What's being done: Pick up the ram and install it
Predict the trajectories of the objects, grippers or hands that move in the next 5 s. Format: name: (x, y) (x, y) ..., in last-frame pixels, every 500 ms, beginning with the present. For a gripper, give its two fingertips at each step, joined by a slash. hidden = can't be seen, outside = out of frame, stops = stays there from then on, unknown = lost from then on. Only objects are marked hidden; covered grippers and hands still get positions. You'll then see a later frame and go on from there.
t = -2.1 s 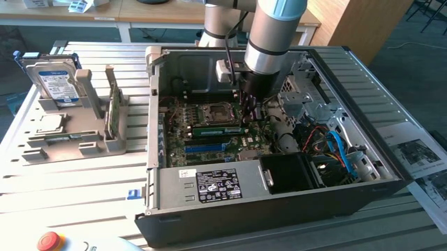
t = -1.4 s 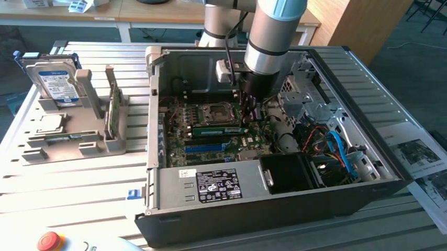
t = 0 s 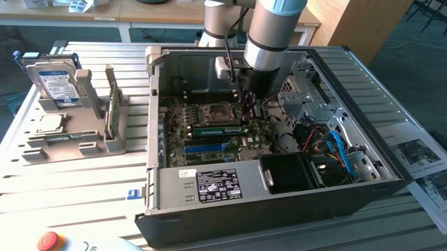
gripper: (242, 124)/(242, 124) (237, 123)/(238, 123) (233, 122)/(233, 122) (228, 122)/(228, 122) (223, 121)/(223, 121) (218, 121)/(218, 121) (213, 121)/(213, 121) stops

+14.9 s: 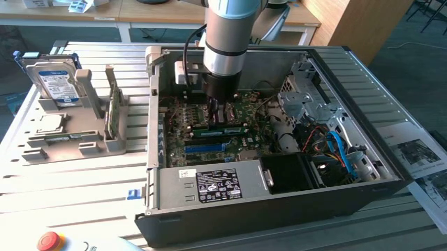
gripper: (211, 129)/(211, 129) (211, 128)/(211, 128) (211, 127)/(211, 127) (211, 125)/(211, 125) (212, 124)/(212, 124) (212, 122)/(212, 122) (212, 120)/(212, 120) (212, 118)/(212, 118) (212, 116)/(213, 116) (213, 113)/(213, 113) (213, 111)/(213, 111)

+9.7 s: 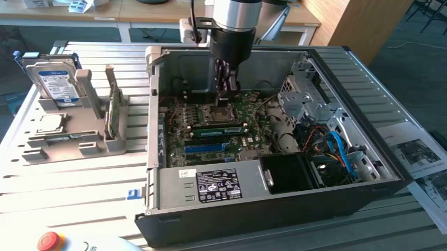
gripper: (220, 106)/(220, 106) (220, 106)/(220, 106) (220, 106)/(220, 106) (221, 102)/(221, 103) (221, 100)/(221, 100) (222, 98)/(222, 98) stops

